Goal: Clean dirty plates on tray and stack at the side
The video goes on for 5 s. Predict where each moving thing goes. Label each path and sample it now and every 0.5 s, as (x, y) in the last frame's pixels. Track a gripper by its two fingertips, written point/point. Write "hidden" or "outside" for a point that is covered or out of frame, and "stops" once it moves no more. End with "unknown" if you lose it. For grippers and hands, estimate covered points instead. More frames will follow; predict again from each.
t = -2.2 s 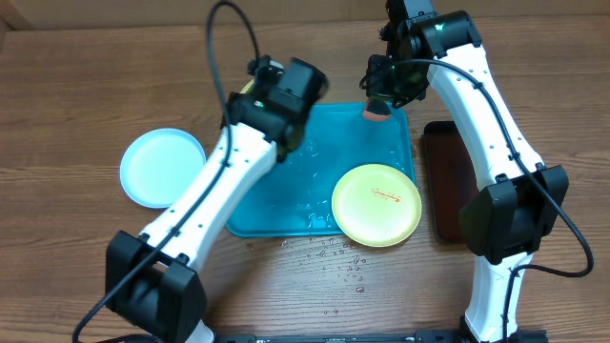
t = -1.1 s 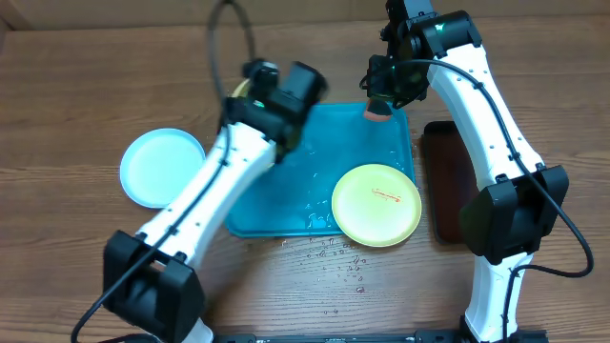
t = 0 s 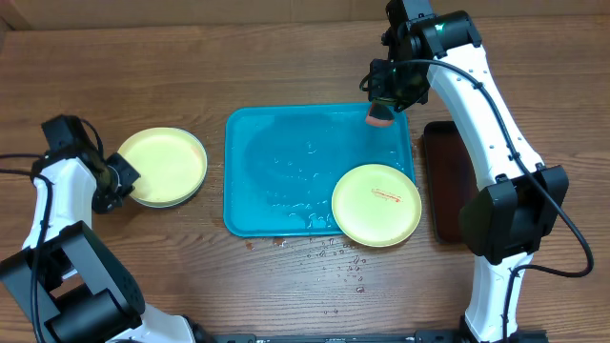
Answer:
yellow plate with red smear: (376, 205) (376, 205) (376, 205) (376, 205) (376, 205) (360, 181) (338, 165) (316, 162) stops
robot's left gripper: (129, 191)/(129, 190) (128, 174)/(145, 161) (254, 142)/(275, 139) (323, 194)/(346, 193) (331, 199)/(338, 199) (329, 191)/(329, 191) (293, 156)/(294, 156) (281, 140)/(281, 140) (266, 156)/(279, 159) (266, 168)/(280, 167) (271, 180)/(276, 179)

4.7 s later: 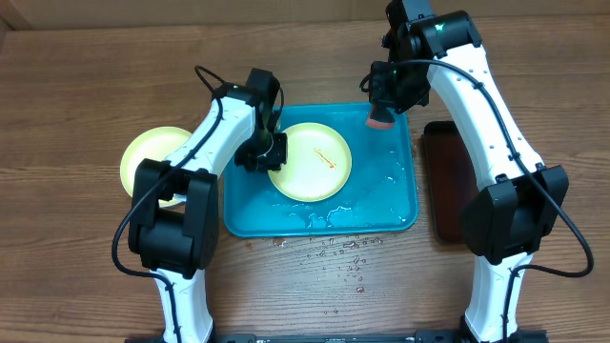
yellow plate with red smear: (309, 162) (314, 165) (314, 165) (315, 166) (316, 168) (316, 169) (316, 169) (313, 169) (311, 169) (312, 168) (294, 145)
red and dark green sponge: (381, 117) (376, 124) (358, 148) (341, 172) (328, 178) (322, 181) (339, 174) (334, 178) (313, 187) (327, 166) (368, 122)
robot's left gripper: (268, 171)/(278, 170) (276, 172)/(276, 172) (275, 167)/(276, 167) (275, 166)/(275, 166) (272, 166)/(272, 166) (277, 168)/(277, 168) (276, 168)/(277, 168) (272, 168)/(273, 168) (273, 168)/(273, 168) (273, 167)/(273, 167) (256, 145)/(256, 145)
robot's right gripper: (381, 103)/(381, 103) (376, 106)/(376, 106) (343, 146)/(343, 146) (341, 163)/(341, 163) (301, 169)/(301, 169) (327, 176)/(327, 176) (347, 161)/(347, 161) (333, 171)/(333, 171) (300, 177)/(300, 177) (327, 150)/(327, 150) (360, 87)/(360, 87)

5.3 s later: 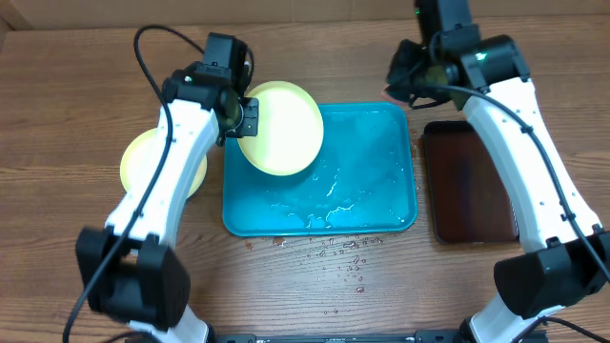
yellow plate with red smear: (280, 128) (275, 122) (268, 104) (252, 104) (215, 131) (169, 157) (165, 160) (171, 159) stops
red and dark green sponge: (396, 92) (406, 97) (407, 98) (408, 100) (409, 101) (410, 101) (411, 104) (447, 111) (467, 140) (482, 175) (470, 174)
robot's left gripper: (238, 124)/(238, 124) (244, 110)/(245, 110) (240, 98)/(240, 98) (230, 113)/(230, 113) (142, 135)/(142, 135) (127, 186)/(127, 186) (125, 186)/(137, 174) (139, 152)/(162, 139) (170, 141)/(197, 133) (200, 126)/(243, 122) (200, 126)/(243, 122)
robot's right gripper: (404, 75)/(404, 75) (416, 80)/(416, 80) (416, 80)/(416, 80) (417, 82)/(417, 82) (417, 82)/(417, 82) (416, 82)/(416, 82) (417, 85)/(417, 85) (461, 96)/(461, 96) (487, 118)/(487, 118) (483, 163)/(483, 163) (478, 141)/(502, 144)

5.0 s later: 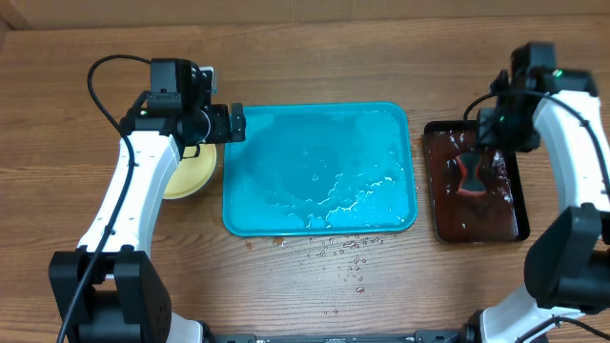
robot's left gripper: (200, 126)/(243, 122) (200, 126)/(243, 122) (200, 126)/(243, 122) (200, 126)/(243, 122) (200, 126)/(243, 122) (200, 126)/(243, 122) (200, 126)/(243, 122) (200, 126)/(243, 122) (199, 126)/(243, 122) (173, 111)/(224, 110) (171, 175)/(225, 182)
robot's right gripper: (478, 141)/(502, 144) (529, 89)/(603, 98) (552, 131)/outside (551, 129)/outside (483, 155)/(551, 146) (459, 181)/(515, 173) (453, 190)/(504, 189) stops

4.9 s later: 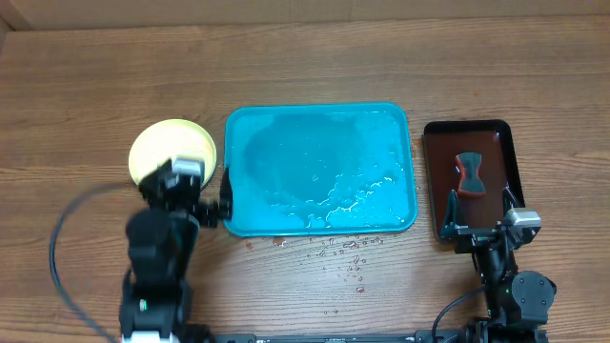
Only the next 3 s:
robot's left gripper: (172, 164)/(225, 171) (173, 195)/(226, 201) stops

